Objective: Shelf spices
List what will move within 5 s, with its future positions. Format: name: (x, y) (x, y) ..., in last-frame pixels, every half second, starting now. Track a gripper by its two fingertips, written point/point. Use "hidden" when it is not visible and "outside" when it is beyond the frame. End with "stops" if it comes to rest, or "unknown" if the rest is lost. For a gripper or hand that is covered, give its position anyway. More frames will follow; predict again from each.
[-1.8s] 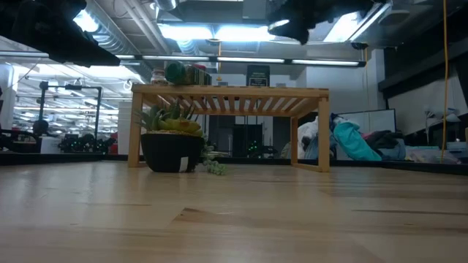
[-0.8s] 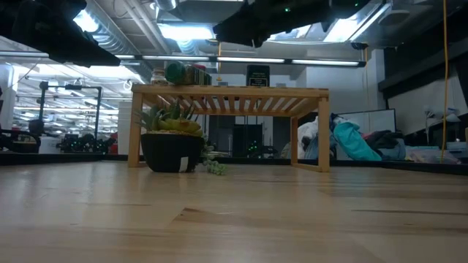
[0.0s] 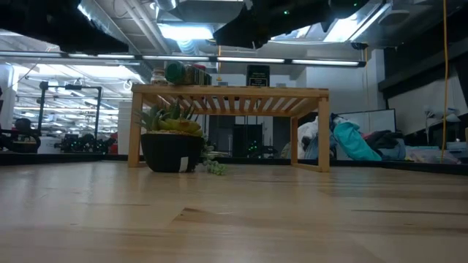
robot's left gripper: (129, 50)/(128, 49) (157, 70)/(157, 70) (162, 67)/(162, 67) (163, 63)/(163, 63) (165, 68)/(165, 68) (169, 70)/(169, 70) (172, 69)/(172, 69) (175, 59)/(175, 59) (172, 65)/(172, 65) (169, 72)/(169, 72) (168, 75)/(168, 75)
robot's right gripper: (214, 37)/(217, 43) (205, 45)/(207, 46) (205, 54)/(205, 54) (205, 57)/(205, 57) (204, 69)/(204, 69) (206, 67)/(206, 67) (209, 72)/(209, 72) (209, 75)/(209, 75) (208, 73)/(208, 73) (208, 72)/(208, 72) (207, 68)/(207, 68)

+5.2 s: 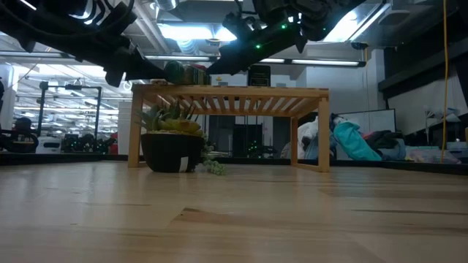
green-capped spice bottle: (187, 75) (188, 74) (188, 71) (188, 64) (189, 62) (191, 62) (197, 62) stops
robot's left gripper: (168, 75)/(168, 75) (172, 61)/(172, 61) (173, 51)/(173, 51) (176, 37)/(176, 37) (179, 38)/(179, 38) (183, 33)/(183, 33) (192, 35)/(192, 35) (200, 36)/(200, 36) (200, 36)/(200, 36) (196, 26)/(196, 26) (190, 17)/(190, 17)
robot's right gripper: (208, 72)/(208, 72) (208, 74)/(208, 74) (208, 75)/(208, 75) (206, 77)/(206, 77) (208, 80)/(208, 80) (207, 81)/(207, 81) (209, 84)/(209, 84) (209, 85)/(210, 85) (210, 85)/(211, 85) stops

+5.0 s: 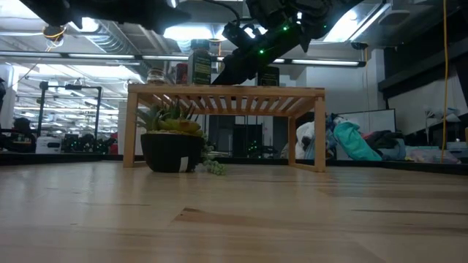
robot's left gripper: (190, 17)/(190, 17) (189, 20)/(189, 20) (177, 4)/(177, 4) (135, 16)/(135, 16) (119, 34)/(119, 34) (119, 47)/(119, 47) (112, 54)/(112, 54) (106, 50)/(106, 50) stops
robot's right gripper: (213, 86)/(214, 86) (214, 85)/(214, 85) (219, 56)/(219, 56) (254, 19)/(254, 19) (285, 8)/(285, 9) outside outside outside (352, 28)/(351, 29) (369, 29)/(367, 30) outside

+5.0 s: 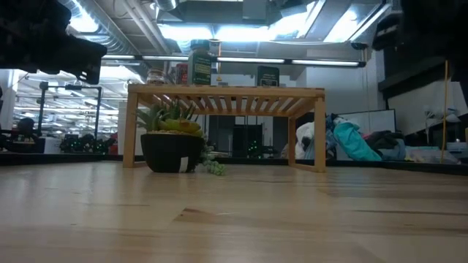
robot's left gripper: (106, 54)/(106, 54) (107, 46)/(107, 46) (107, 45)/(107, 45) (108, 42)/(108, 42) (106, 55)/(106, 55) stops
robot's right gripper: outside outside outside (405, 22)/(403, 23) (395, 44)/(393, 45) stops

